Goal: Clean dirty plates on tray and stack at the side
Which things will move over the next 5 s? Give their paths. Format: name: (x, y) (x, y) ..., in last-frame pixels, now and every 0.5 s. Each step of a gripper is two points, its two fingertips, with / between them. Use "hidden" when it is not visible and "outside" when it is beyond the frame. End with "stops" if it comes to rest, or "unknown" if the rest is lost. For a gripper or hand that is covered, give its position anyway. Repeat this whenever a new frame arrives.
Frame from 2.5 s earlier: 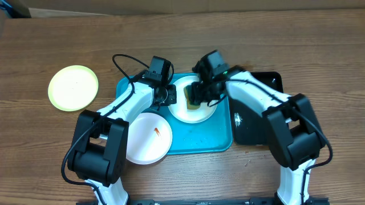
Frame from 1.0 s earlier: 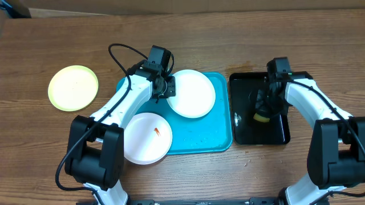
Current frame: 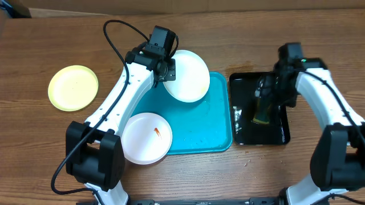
white plate: (186, 76) (201, 73) (215, 72) (224, 69) (226, 64) (237, 50) (246, 55) (253, 60) (250, 60) (230, 68) (170, 53)
robot's left gripper: (162, 72)/(162, 72) (177, 68)/(177, 68) (191, 66)/(191, 66) (197, 63)/(197, 63) (199, 58)/(199, 58) (209, 45)/(209, 45) (221, 44)/(221, 44) (238, 45)/(238, 45) (242, 40)/(242, 40) (224, 48)/(224, 48) (123, 54)/(123, 54)
robot's right gripper: (258, 93)/(281, 100) (296, 87)/(297, 88) (290, 95)/(290, 95) (284, 100)/(284, 100) (283, 98)/(287, 101) (289, 90)/(307, 107) stops

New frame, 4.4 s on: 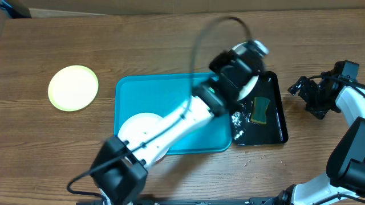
white plate: (244, 71) (177, 57) (140, 38) (142, 38) (143, 39) (143, 39) (146, 40) (125, 51) (67, 72) (55, 83) (72, 88)
robot's left gripper: (231, 50)/(231, 50) (147, 46)/(147, 46) (66, 76)/(70, 70) (98, 55)/(117, 44) (114, 46)/(133, 38) (120, 49)/(134, 43) (128, 49)/(128, 49) (112, 32)/(112, 32) (37, 82)/(37, 82) (32, 95)/(32, 95) (51, 95)/(58, 86)

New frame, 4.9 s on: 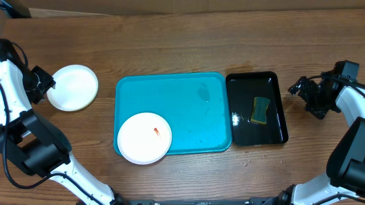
pinkish white plate: (145, 138) (145, 138) (145, 138) (149, 135) (153, 131) (157, 128) (163, 122) (166, 119) (176, 112) (175, 105) (175, 105)
robot's left gripper: (46, 98)/(54, 88) (88, 93)/(98, 86) (120, 110)/(132, 107) (109, 146)/(133, 137) (114, 156)/(131, 146) (133, 141)/(146, 133) (139, 130)/(154, 122) (139, 132)/(151, 128) (150, 114)/(151, 114) (146, 112)/(157, 107) (147, 105)/(151, 103)

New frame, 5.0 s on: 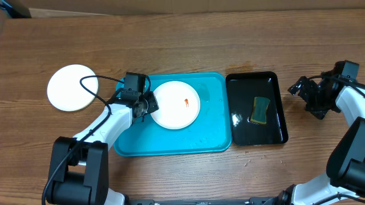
pinkish white plate: (175, 105) (175, 105) (175, 105) (175, 105) (175, 105) (176, 105) (176, 105) (176, 105) (177, 102) (178, 100) (178, 99)
robot's left gripper: (147, 105)/(151, 103) (148, 106)/(151, 105) (150, 103)/(153, 102) (150, 102)/(154, 101) (151, 102)/(155, 101) (150, 102)/(157, 100) (149, 101)/(159, 99) (149, 101)/(159, 98) (152, 102)/(155, 101) stops
robot's right gripper: (289, 90)/(308, 107) (289, 90)/(308, 107) (275, 92)/(292, 109) (247, 99)/(275, 105) (249, 115)/(271, 121) (253, 119)/(269, 123) (247, 103)/(273, 109) (249, 107)/(272, 112) (262, 116)/(262, 117) (265, 109)/(265, 109) (258, 115)/(258, 115)

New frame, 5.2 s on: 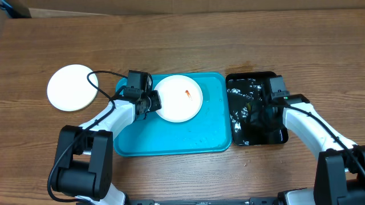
green and yellow sponge: (255, 113) (257, 118) (258, 117) (261, 117) (263, 119) (263, 114) (237, 96) (209, 91) (196, 97) stops
robot's right gripper: (254, 121)/(261, 122) (248, 111)/(267, 114) (258, 116)/(259, 116) (262, 114)/(262, 114) (263, 113)/(264, 113) (262, 113)/(262, 113) (242, 87)/(243, 87) (199, 86)/(199, 86) (197, 91)/(197, 91) (191, 91)/(202, 87) (199, 92)/(200, 92)

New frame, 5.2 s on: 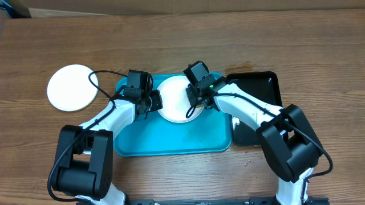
pinkish white plate: (180, 99) (180, 99) (180, 99) (180, 99) (181, 99) (181, 99) (181, 99) (181, 99) (181, 99) (180, 97) (180, 91)
green and yellow sponge: (197, 97) (193, 99) (189, 100) (197, 88) (232, 84) (260, 103) stops
robot's left gripper: (157, 101)/(157, 101) (157, 101)/(157, 101) (156, 101)/(157, 101) (157, 101)/(157, 101) (157, 101)/(157, 101) (157, 101)/(157, 101) (157, 101)/(157, 101) (157, 101)/(157, 101) (157, 101)/(157, 101) (157, 102)/(157, 102) (154, 88)/(154, 88)
robot's right gripper: (196, 94)/(202, 92) (197, 98)/(197, 97) (187, 98)/(187, 98) (186, 83)/(186, 83) (239, 90)/(239, 90) (259, 105)/(260, 105) (255, 107)/(267, 109) (254, 101)/(267, 103) (246, 96)/(270, 99) (247, 97)/(267, 101) (247, 93)/(272, 98)

